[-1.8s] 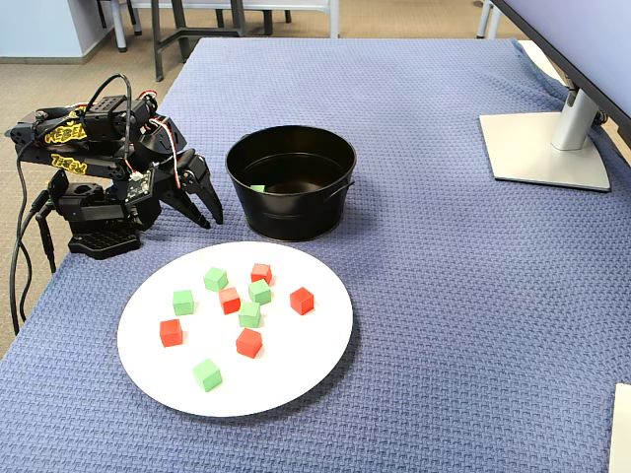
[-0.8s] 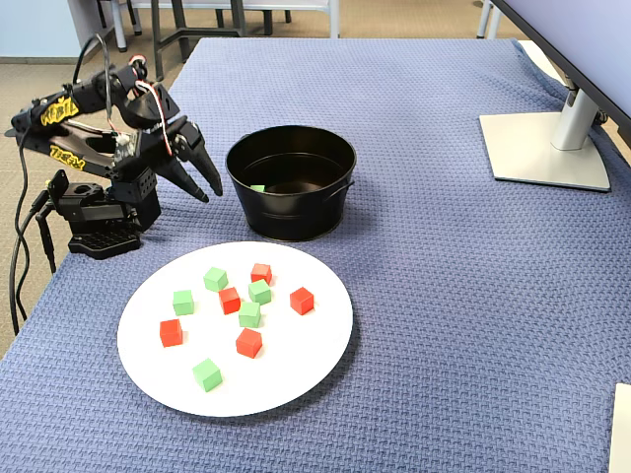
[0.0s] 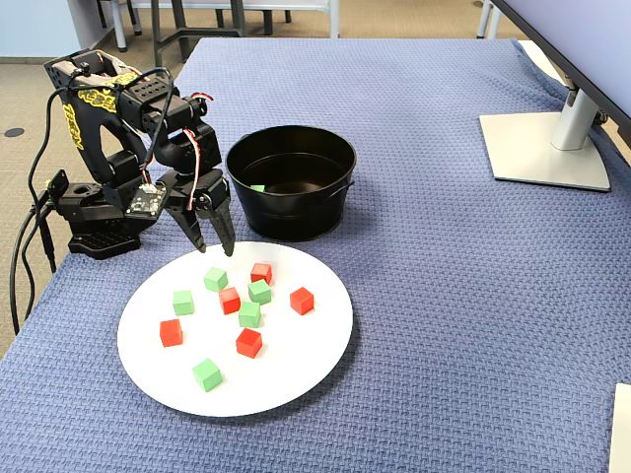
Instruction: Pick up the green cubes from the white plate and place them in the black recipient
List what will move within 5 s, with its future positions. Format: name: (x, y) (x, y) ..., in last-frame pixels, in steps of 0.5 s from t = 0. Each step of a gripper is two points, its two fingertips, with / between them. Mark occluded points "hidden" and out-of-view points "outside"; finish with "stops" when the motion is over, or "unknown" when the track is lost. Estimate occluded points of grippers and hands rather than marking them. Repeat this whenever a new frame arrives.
green cube: (215, 279) (215, 279) (215, 279) (216, 279) (217, 278) (222, 267) (257, 238) (292, 209) (304, 197) stops
gripper: (209, 255)/(219, 256) (199, 268)/(218, 274) (205, 283)/(231, 291) (208, 284)/(229, 290) (212, 284)/(227, 287) (210, 269)/(214, 269) (230, 175)/(234, 174) (283, 145)/(305, 136) (230, 205)/(264, 192) (179, 274)/(213, 262) (171, 292)/(203, 283)

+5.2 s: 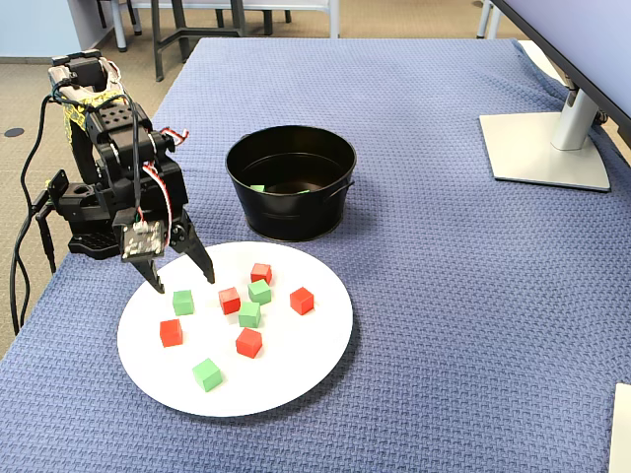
green cube: (183, 303) (183, 303) (183, 303) (185, 302) (179, 290) (231, 205) (280, 144) (316, 180) (323, 187) stops
gripper: (169, 296)/(201, 291) (169, 306)/(199, 303) (168, 311)/(198, 307) (176, 312)/(198, 308) (178, 300)/(182, 299) (228, 178)/(232, 177) (272, 137)/(284, 131) (242, 193)/(279, 178) (249, 268)/(288, 254) (250, 280)/(287, 267) (246, 288)/(282, 273)

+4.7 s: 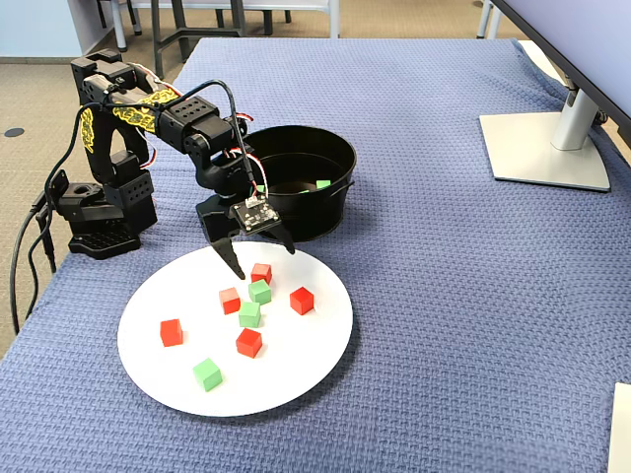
green cube: (259, 292) (259, 292) (259, 292) (259, 292) (258, 282) (262, 218) (277, 159) (286, 189) stops
gripper: (250, 281)/(286, 266) (245, 293)/(281, 280) (249, 301)/(283, 289) (250, 308)/(277, 299) (252, 306)/(256, 305) (243, 230)/(247, 228) (277, 140)/(283, 137) (259, 190)/(290, 177) (224, 290)/(256, 290) (231, 303)/(263, 306) (235, 305)/(268, 308)

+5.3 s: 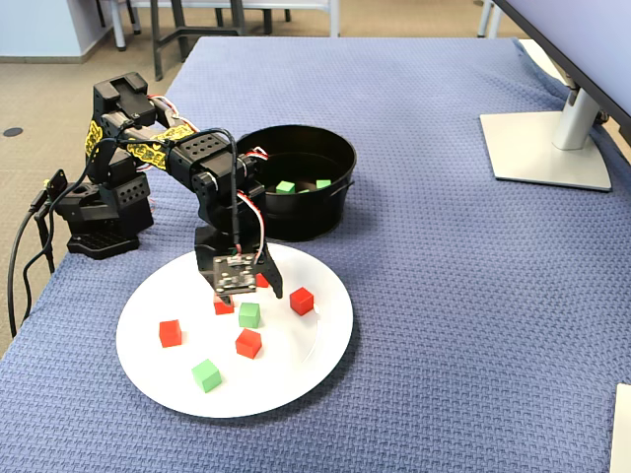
green cube: (249, 314) (249, 314) (249, 314) (247, 307) (236, 270) (239, 240) (266, 218) (293, 197) (309, 184) stops
gripper: (235, 308)/(268, 305) (241, 316)/(273, 313) (241, 318)/(272, 317) (241, 321)/(263, 320) (240, 320)/(245, 320) (247, 199)/(251, 198) (282, 147)/(304, 135) (243, 222)/(252, 220) (195, 326)/(208, 335) (203, 344)/(218, 364) (205, 352)/(222, 373)

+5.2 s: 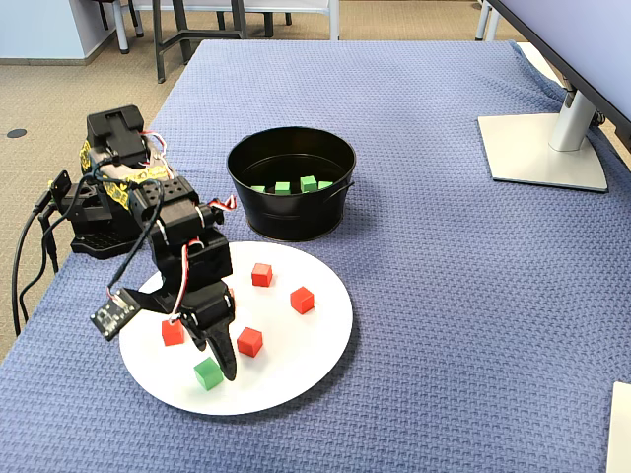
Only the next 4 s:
green cube: (207, 374) (207, 374) (206, 373) (215, 313) (239, 227) (273, 172) (294, 167) (305, 195) (305, 195)
gripper: (206, 355)/(224, 376) (200, 367)/(214, 382) (199, 372)/(206, 379) (192, 353)/(194, 356) (241, 221)/(244, 220) (277, 150)/(281, 149) (279, 145)/(297, 134) (219, 159)/(219, 158) (206, 218)/(207, 218)

